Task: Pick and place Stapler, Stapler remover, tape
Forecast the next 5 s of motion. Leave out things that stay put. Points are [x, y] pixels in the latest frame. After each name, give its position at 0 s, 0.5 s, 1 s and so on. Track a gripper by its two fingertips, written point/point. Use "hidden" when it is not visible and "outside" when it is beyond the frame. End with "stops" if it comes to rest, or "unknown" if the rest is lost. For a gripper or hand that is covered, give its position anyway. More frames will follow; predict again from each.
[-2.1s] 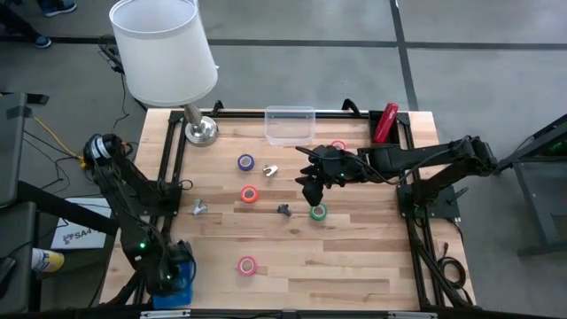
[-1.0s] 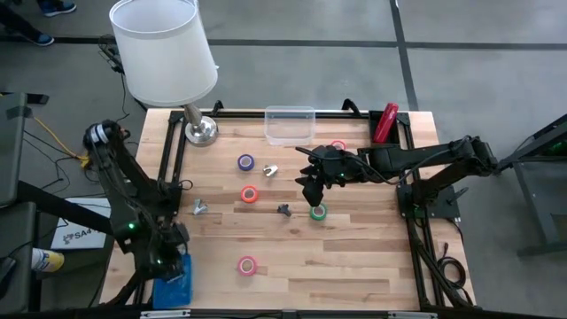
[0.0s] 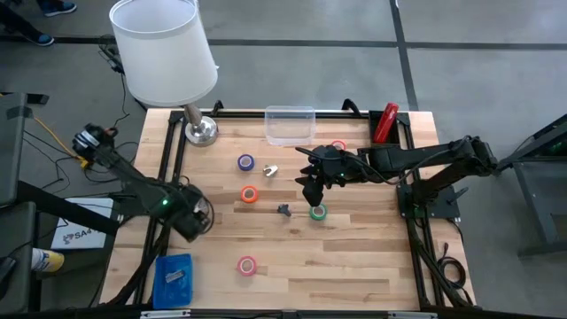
robot's left gripper: [187, 204]/[200, 214] [192, 201]/[203, 211] [191, 203]/[205, 215] [194, 203]/[207, 214] [199, 204]/[208, 213] [201, 209]/[205, 213] [197, 218]/[199, 222] [193, 233]/[194, 237] [170, 253]/[171, 258] [169, 272]/[170, 276] [172, 272]/[174, 276]

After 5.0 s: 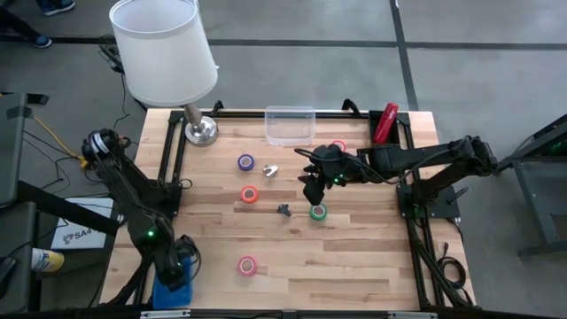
robot's left gripper: [172, 272]/[174, 276] [174, 269]/[176, 275] [168, 268]/[172, 281] [171, 255]/[176, 266] [185, 240]/[190, 250] [187, 237]/[192, 247] stops
robot's right gripper: [299, 178]/[304, 171] [299, 179]/[304, 171] [299, 180]/[304, 172] [299, 185]/[304, 178] [296, 197]/[300, 191] [295, 211]/[298, 203] [285, 217]/[290, 207] [286, 219]/[293, 206] [283, 217]/[289, 206] [285, 213]/[288, 207] [285, 214]/[286, 212]

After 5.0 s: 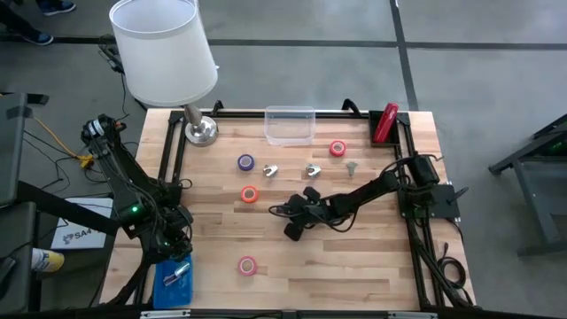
dark grey staple remover: [284, 210] [283, 209] [275, 201] [268, 192] [265, 189] [265, 187] [266, 187] [266, 187] [266, 188] [267, 188] [263, 184]
robot's left gripper: [185, 235]/[191, 245] [187, 234]/[193, 245] [213, 217]/[217, 228] [229, 198]/[235, 209] [254, 188]/[257, 202] [265, 181]/[267, 195] [269, 179]/[271, 193] [270, 182]/[271, 190] [270, 182]/[271, 190] [269, 181]/[271, 189] [262, 177]/[264, 186]
robot's right gripper: [285, 214]/[286, 212] [281, 216]/[282, 214] [274, 202]/[275, 199] [269, 195]/[269, 192] [268, 196]/[268, 194] [268, 194]/[268, 191] [268, 193]/[268, 191] [268, 193]/[268, 191] [268, 192]/[268, 190] [268, 195]/[268, 188] [277, 195]/[278, 189]

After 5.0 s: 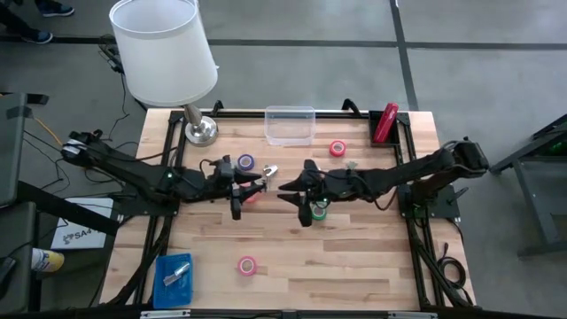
dark grey staple remover: [263, 184] [229, 215] [201, 240] hidden hidden hidden hidden hidden hidden [178, 277] [178, 277]
robot's left gripper: [262, 177]/[264, 186] [241, 201]/[240, 209] [199, 239]/[198, 245] [185, 249]/[186, 256] [177, 264]/[178, 271] [178, 274]/[179, 282] [176, 273]/[178, 284] [172, 277]/[175, 288] [185, 258]/[189, 268] [202, 233]/[206, 242] [208, 203]/[213, 212]
robot's right gripper: [277, 195]/[278, 189] [290, 192]/[291, 186] [293, 193]/[294, 187] [293, 191]/[295, 185] [293, 190]/[295, 184] [293, 190]/[295, 184] [294, 190]/[296, 184] [294, 190]/[296, 184] [295, 191]/[297, 185] [314, 178]/[319, 175] [341, 172]/[348, 170]

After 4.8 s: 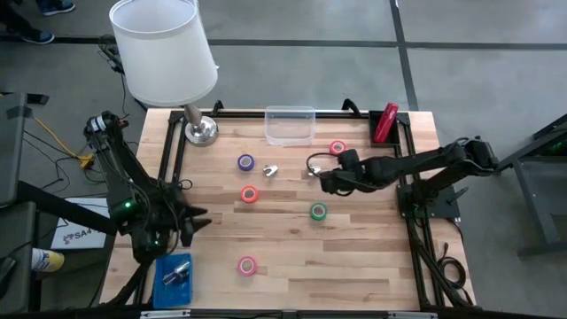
grey-green staple remover: hidden hidden hidden hidden hidden hidden hidden [307, 164] [291, 172] [276, 179] [272, 181]
robot's left gripper: [208, 212]/[212, 221] [210, 190]/[215, 199] [210, 170]/[216, 178] [215, 168]/[220, 178] [215, 168]/[220, 178] [215, 168]/[220, 178] [216, 169]/[221, 178] [229, 174]/[233, 186] [251, 177]/[253, 190] [264, 177]/[263, 190] [265, 175]/[265, 193]
robot's right gripper: [335, 172]/[341, 171] [345, 178]/[359, 178] [344, 170]/[358, 170] [347, 169]/[356, 169] [350, 170]/[352, 170] [342, 171]/[344, 170] [316, 167]/[317, 166] [303, 169]/[304, 167] [296, 174]/[297, 172] [274, 184]/[274, 182] [270, 184]/[270, 182]

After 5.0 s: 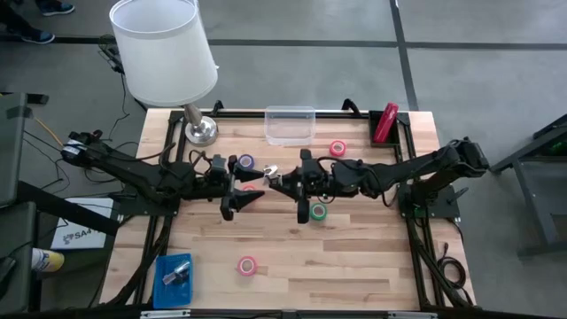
grey-green staple remover: [272, 181] [264, 182] [260, 182] [261, 181] [261, 181] [261, 181] [261, 183] [253, 189] [226, 210] [195, 237] [187, 246]
robot's left gripper: [265, 175]/[265, 193] [265, 175]/[265, 193] [265, 175]/[265, 193] [266, 176]/[265, 192] [265, 180]/[265, 188] [266, 180]/[265, 188] [266, 180]/[266, 189] [256, 180]/[257, 188] [226, 212]/[224, 219] [194, 238]/[193, 244] [179, 255]/[180, 262]
robot's right gripper: [270, 184]/[270, 182] [263, 185]/[264, 183] [258, 187]/[258, 184] [258, 186]/[258, 184] [258, 186]/[258, 184] [258, 188]/[259, 182] [259, 191]/[261, 181] [264, 195]/[268, 182] [268, 197]/[272, 185] stops

